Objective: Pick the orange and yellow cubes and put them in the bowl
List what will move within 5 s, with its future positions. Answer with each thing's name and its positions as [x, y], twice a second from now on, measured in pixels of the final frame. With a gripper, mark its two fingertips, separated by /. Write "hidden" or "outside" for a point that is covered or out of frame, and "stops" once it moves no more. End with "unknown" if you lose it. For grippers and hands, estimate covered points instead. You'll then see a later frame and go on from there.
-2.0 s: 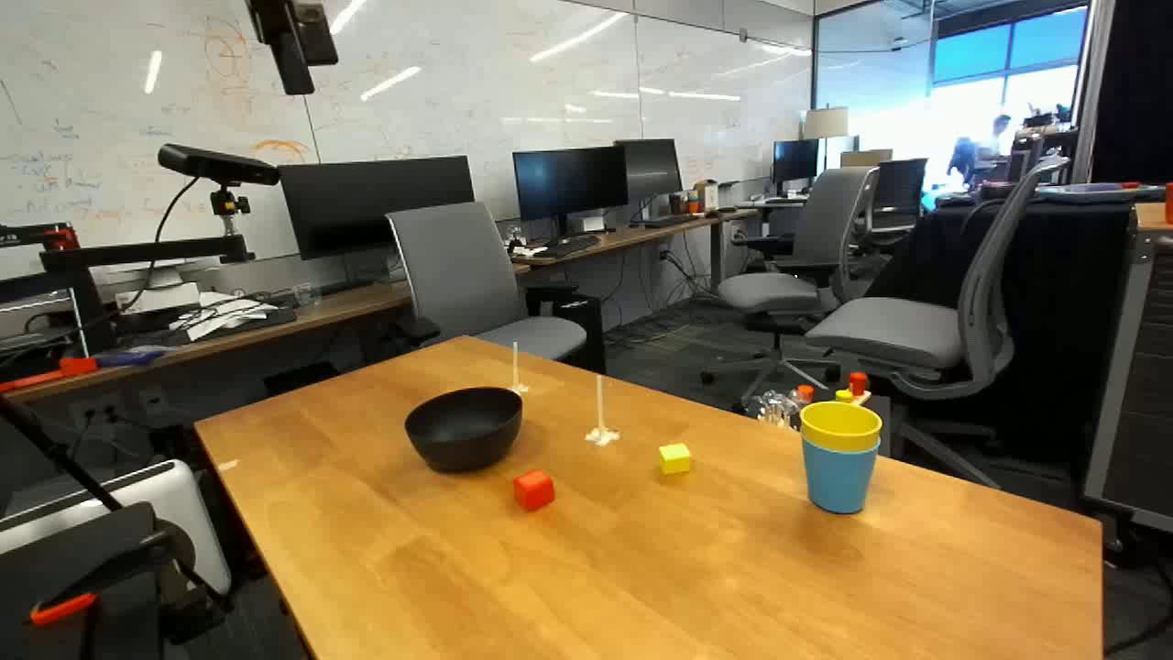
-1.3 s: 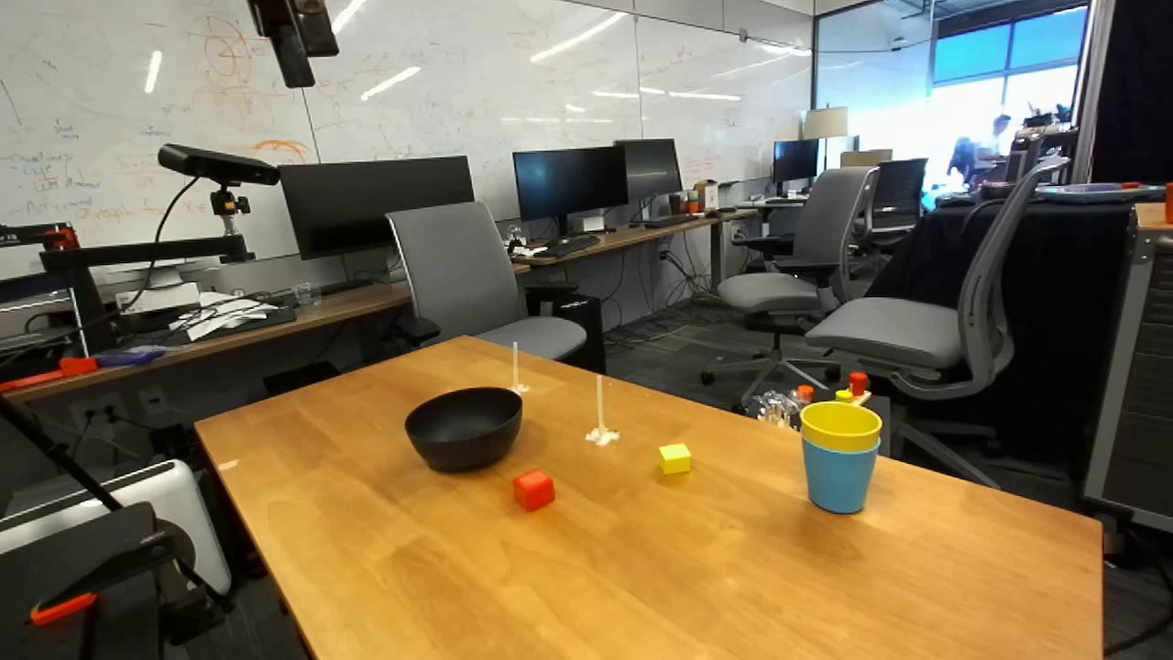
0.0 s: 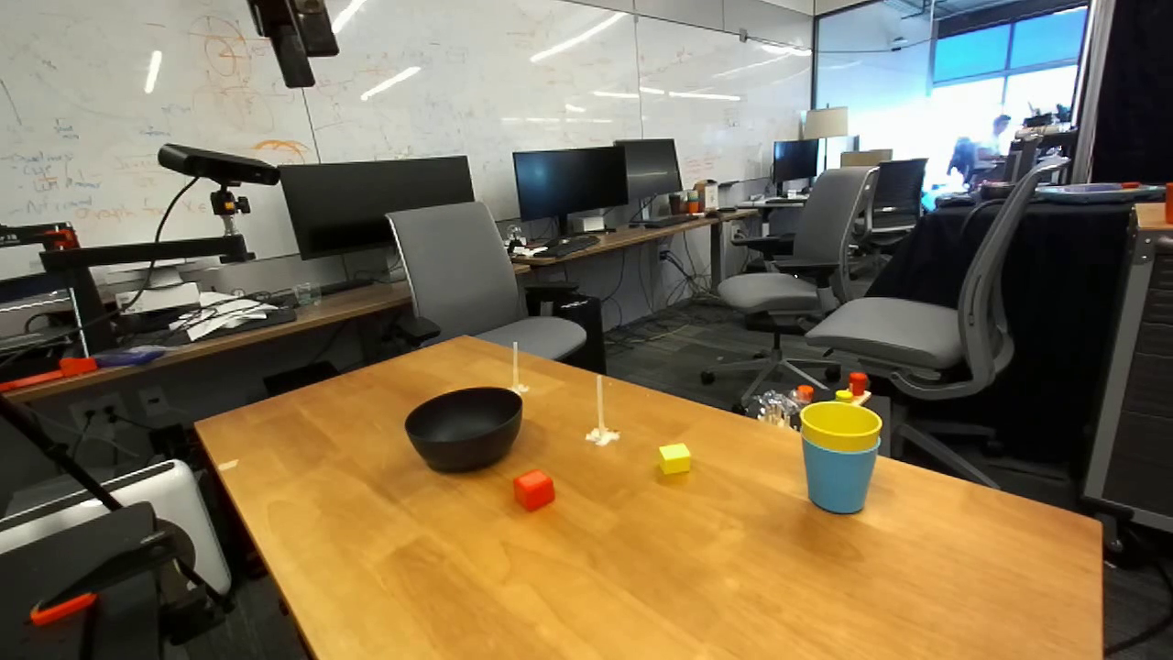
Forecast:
gripper: [324, 54]/[304, 86] [324, 54]/[304, 86] [325, 61]/[305, 92] [381, 115]/[361, 137] [442, 210]/[416, 217] [487, 288]/[453, 285] [511, 360]/[474, 349] [516, 412]/[481, 393] [528, 446]/[498, 418] [542, 472]/[512, 442] [549, 493]/[519, 462]

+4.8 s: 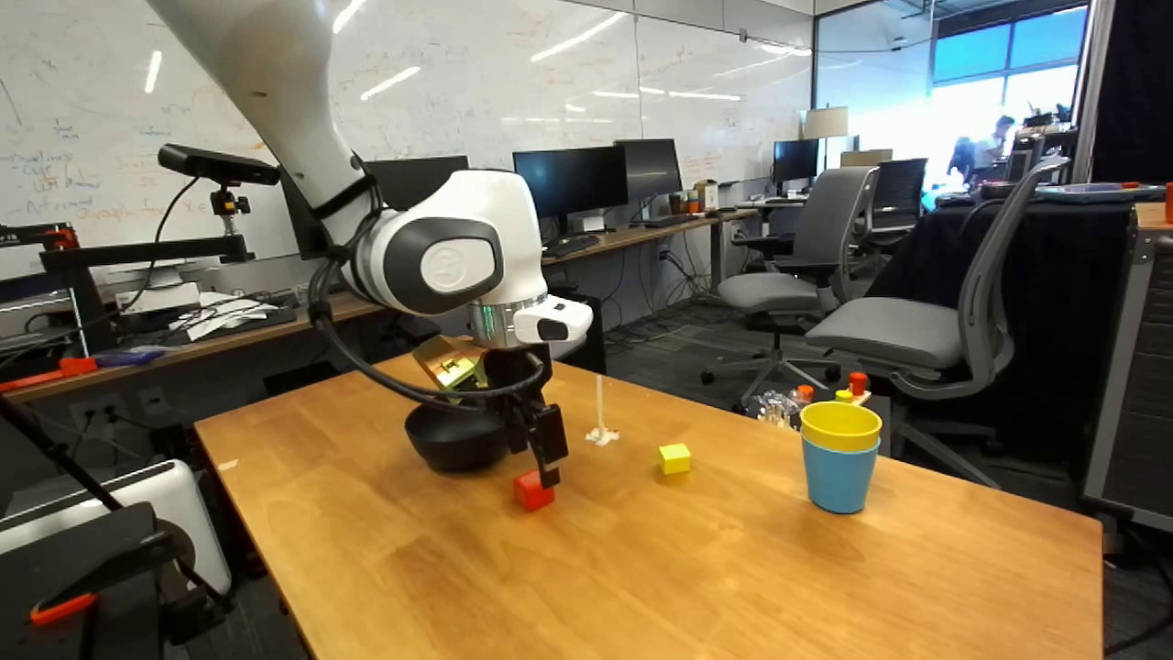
orange cube: [533, 490] [533, 490] [534, 490] [538, 487] [532, 434] [508, 376] [479, 373] [463, 390] [455, 400] [458, 397] [466, 388]
gripper: [550, 484]/[519, 454] [545, 502]/[515, 472] [539, 502]/[524, 487] [543, 500]/[529, 487] [540, 446]/[525, 437] [517, 381]/[500, 376] [485, 379]/[468, 375] [471, 398]/[453, 394] [464, 406]/[446, 403] [462, 406]/[443, 404] [477, 392]/[459, 390]

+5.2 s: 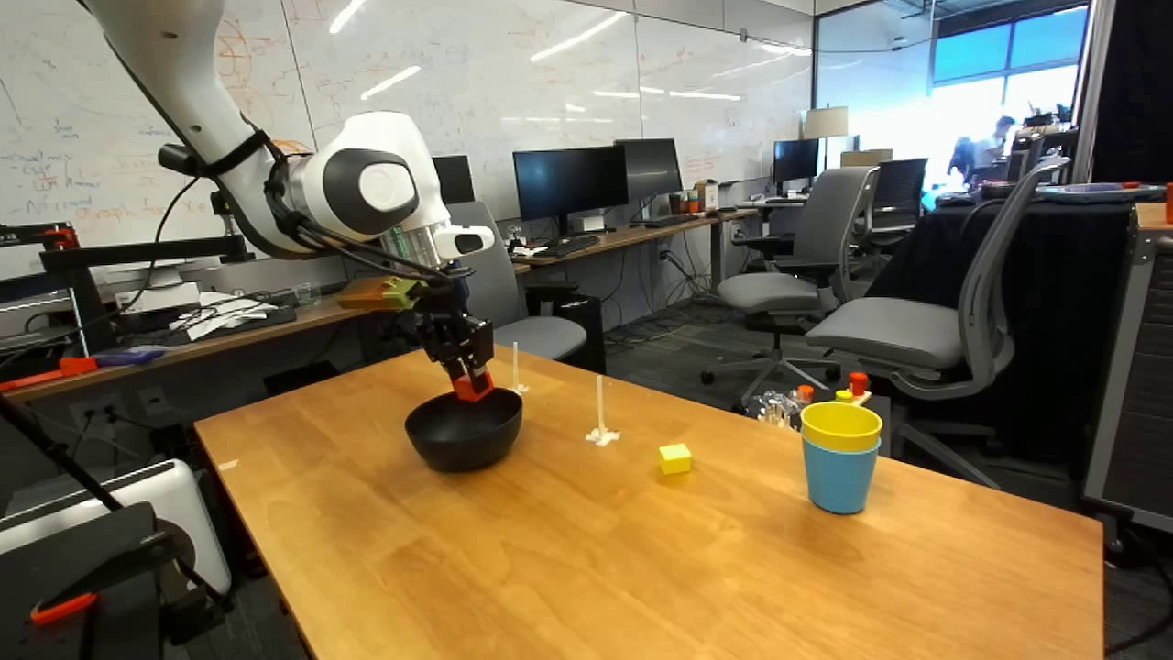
orange cube: [471, 383] [471, 388] [468, 393] [466, 397] [464, 401] [459, 407] [459, 407] [459, 407] [450, 406] [435, 403] [447, 400]
gripper: [481, 390]/[463, 388] [482, 394]/[463, 391] [480, 397]/[461, 395] [476, 403]/[457, 401] [472, 405]/[454, 403] [467, 411]/[448, 409] [469, 410]/[451, 409] [469, 412]/[451, 411] [441, 414]/[428, 409] [439, 409]/[428, 403] [452, 405]/[441, 399]

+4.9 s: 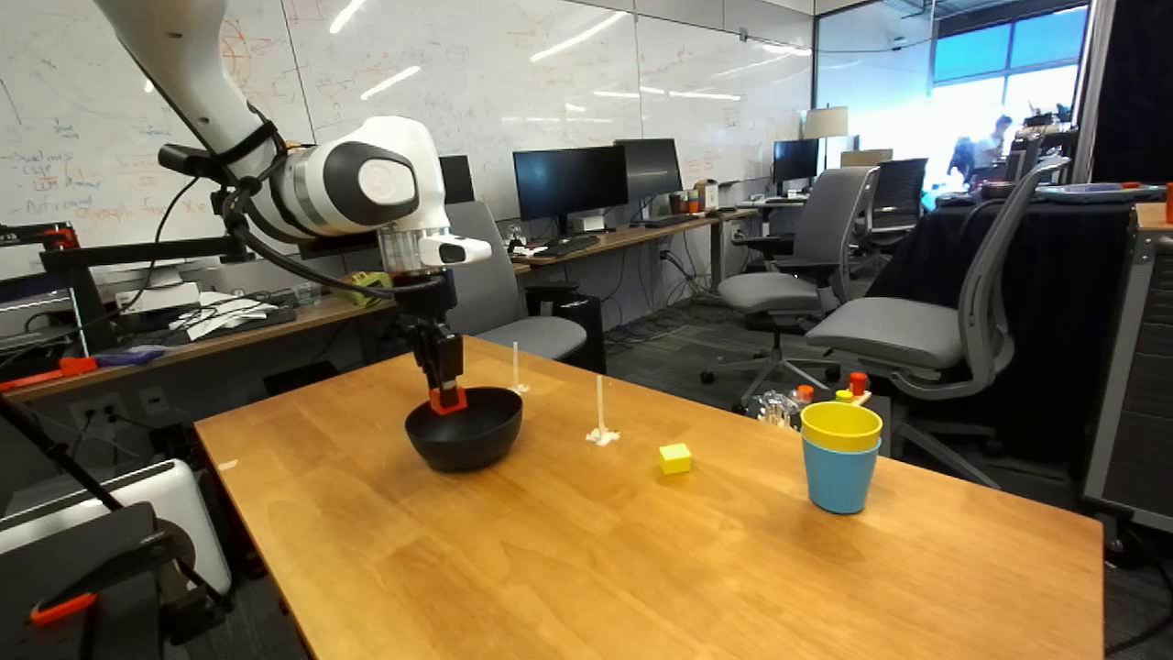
orange cube: [447, 400] [449, 400] [449, 400] [463, 431] stops
gripper: [451, 405]/[441, 399] [453, 407]/[442, 401] [452, 407]/[441, 400] [456, 402]/[435, 390] [455, 402]/[436, 389] [451, 402]/[437, 389] [451, 403]/[437, 389] [471, 432]/[455, 412] [528, 322]/[508, 309] [546, 214]/[524, 211] [545, 212]/[523, 209]

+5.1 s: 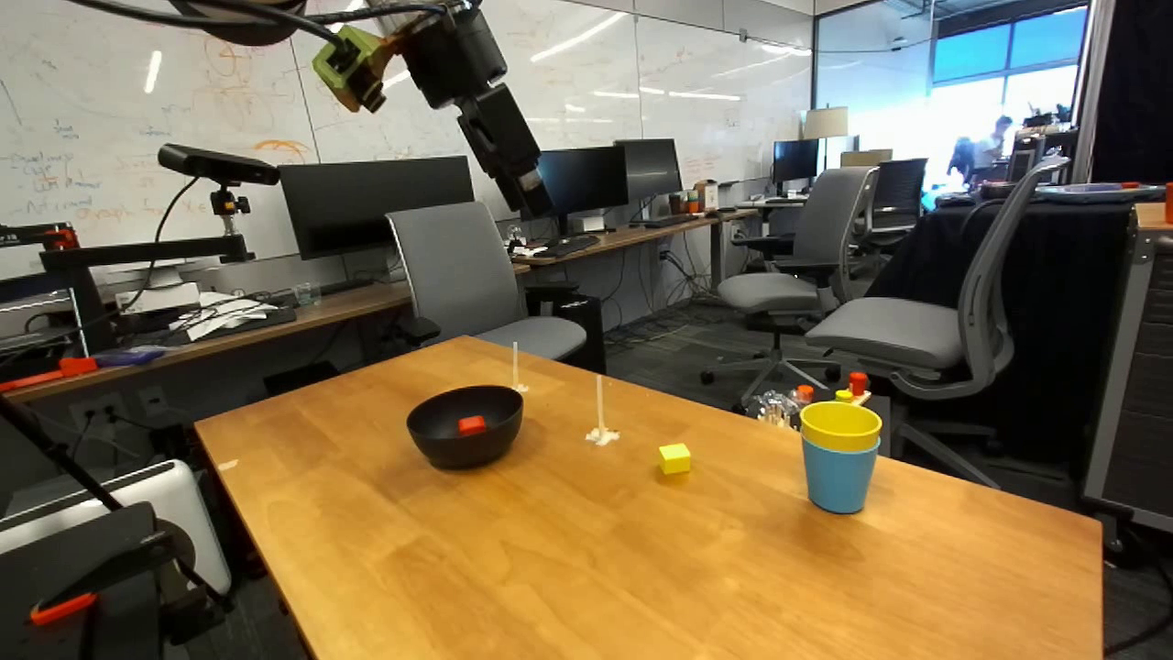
gripper: [545, 212]/[523, 209] [546, 203]/[523, 202] [555, 123]/[528, 140] [645, 114]/[608, 134] [726, 194]/[682, 197] [742, 279]/[700, 267] [706, 366]/[674, 341] [698, 419]/[671, 388] [694, 443]/[668, 411] [693, 452]/[666, 421] [701, 455]/[674, 424]

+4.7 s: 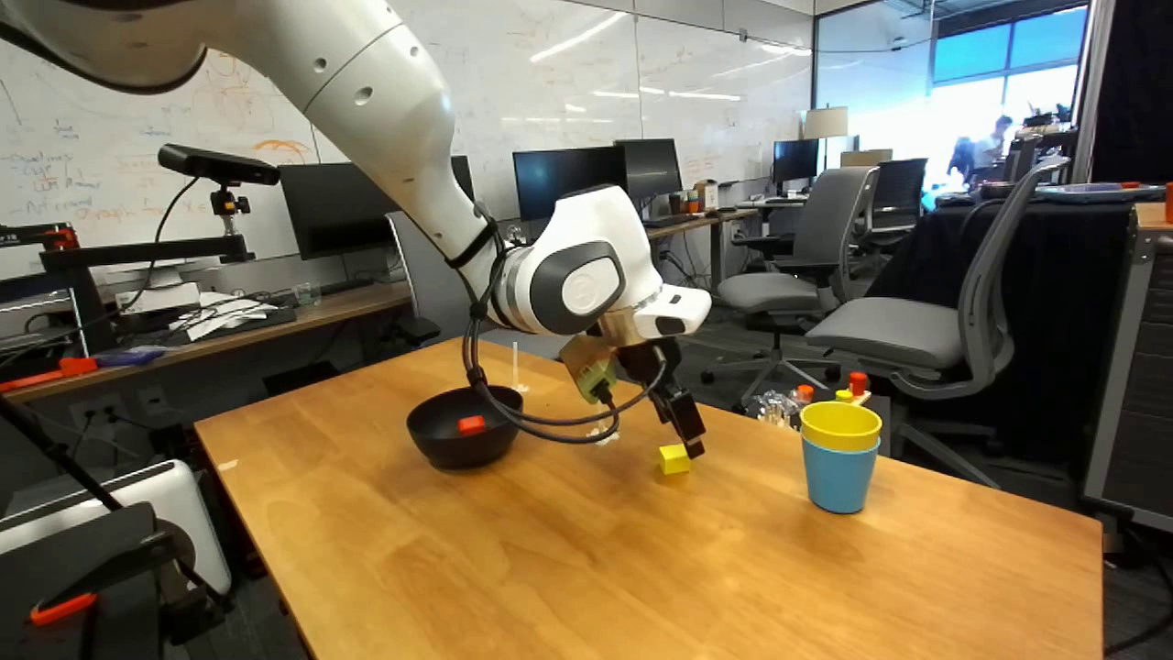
yellow cube: [674, 458] [674, 458] [674, 458] [679, 462] [683, 463] [666, 424] [613, 365] [548, 348] [509, 366] [501, 374] [494, 372]
gripper: [696, 454]/[668, 423] [700, 462]/[672, 430] [682, 473]/[662, 448] [676, 470]/[667, 459] [694, 483]/[685, 472] [670, 440]/[661, 430] [618, 371]/[610, 363] [546, 360]/[538, 352] [505, 380]/[496, 373] [511, 385]/[500, 380] [500, 385]/[487, 379]

